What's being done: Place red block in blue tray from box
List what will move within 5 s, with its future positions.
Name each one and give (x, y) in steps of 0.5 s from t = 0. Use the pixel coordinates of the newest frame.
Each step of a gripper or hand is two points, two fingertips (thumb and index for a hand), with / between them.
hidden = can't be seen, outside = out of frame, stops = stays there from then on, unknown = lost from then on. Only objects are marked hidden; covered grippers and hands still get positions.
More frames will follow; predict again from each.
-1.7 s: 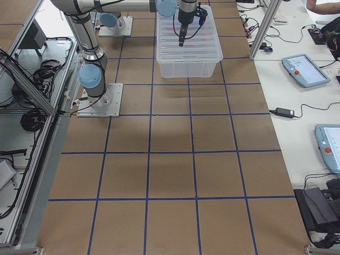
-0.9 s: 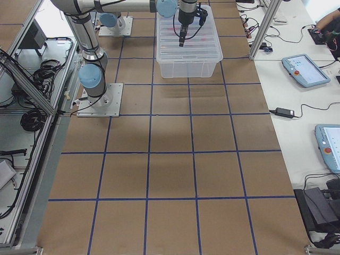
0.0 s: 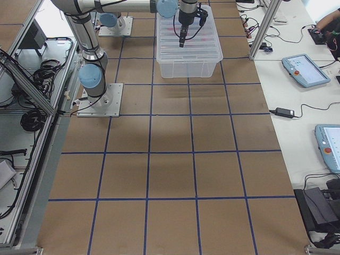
human hand: (319, 30)/(316, 28) (319, 30)/(316, 28) (316, 27)/(312, 25) (306, 18)/(302, 16) (296, 9)/(291, 7) (289, 3)/(284, 1) stops
robot's right gripper: (184, 36)/(181, 47) (184, 36)/(181, 47) (184, 36)/(181, 47) (184, 36)/(181, 47) (184, 36)/(181, 47) (184, 37)/(181, 47) (186, 44)/(184, 53) (188, 47)/(185, 55) (187, 42)/(185, 51) stops

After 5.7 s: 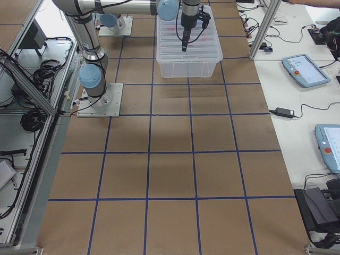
robot's right gripper: (187, 41)/(184, 51) (189, 43)/(186, 53) (189, 43)/(186, 53) (189, 44)/(186, 54) (189, 45)/(186, 55) (190, 49)/(188, 59) (192, 50)/(189, 60) (192, 50)/(190, 60) (192, 52)/(190, 62) stops

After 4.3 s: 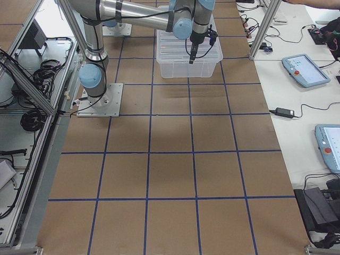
clear plastic box lid: (188, 32) (188, 32) (188, 32) (188, 32) (188, 32) (188, 32) (188, 34) (189, 38) (189, 44) (189, 50) (188, 54)
robot's left gripper: outside outside outside outside outside outside outside outside outside (185, 0)/(185, 7) (184, 6)/(184, 13)
robot's right gripper: (193, 53)/(191, 63) (193, 53)/(191, 62) (193, 54)/(191, 63) (192, 55)/(190, 65) (190, 58)/(188, 67) (189, 59)/(187, 68) (189, 60)/(188, 70) (190, 65)/(190, 76) (190, 74)/(191, 86) (190, 80)/(192, 93) (189, 86)/(192, 98)

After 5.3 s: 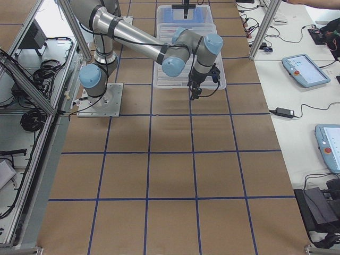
robot's left gripper: (184, 12)/(184, 19) (183, 19)/(184, 26) (184, 26)/(184, 33) (185, 29)/(185, 36) (186, 31)/(186, 34) (186, 25)/(187, 28) (185, 11)/(185, 13) outside outside (182, 5)/(182, 7) (183, 5)/(183, 8)
robot's right gripper: (189, 88)/(191, 101) (189, 87)/(191, 100) (189, 82)/(192, 95) (188, 75)/(190, 88) (186, 72)/(188, 85) (186, 72)/(188, 85) (186, 72)/(187, 85) (186, 73)/(187, 86) (186, 73)/(187, 86) (186, 79)/(188, 92) (188, 86)/(189, 99)

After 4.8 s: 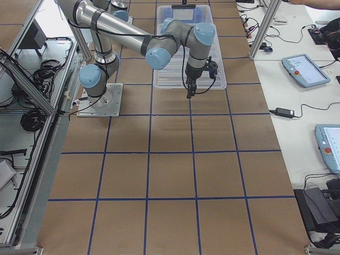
clear plastic box lid: (188, 56) (188, 56) (188, 56) (188, 56) (188, 56) (189, 54) (189, 49) (189, 44) (189, 40) (189, 37) (189, 34)
human hand: (289, 3)/(284, 1) (296, 3)/(291, 1) (304, 3)/(299, 1) (311, 3)/(306, 1) (315, 17)/(311, 15) (318, 30)/(315, 28) stops
robot's left gripper: (182, 7)/(182, 9) outside/(184, 2) outside outside outside outside outside stops
robot's right gripper: (188, 84)/(189, 98) (188, 90)/(188, 103) (187, 94)/(187, 107) (185, 96)/(185, 109) (184, 94)/(184, 107) (184, 90)/(185, 103) (185, 83)/(187, 95) (186, 76)/(187, 88) (186, 69)/(186, 80) (185, 66)/(185, 77) (185, 66)/(185, 77)

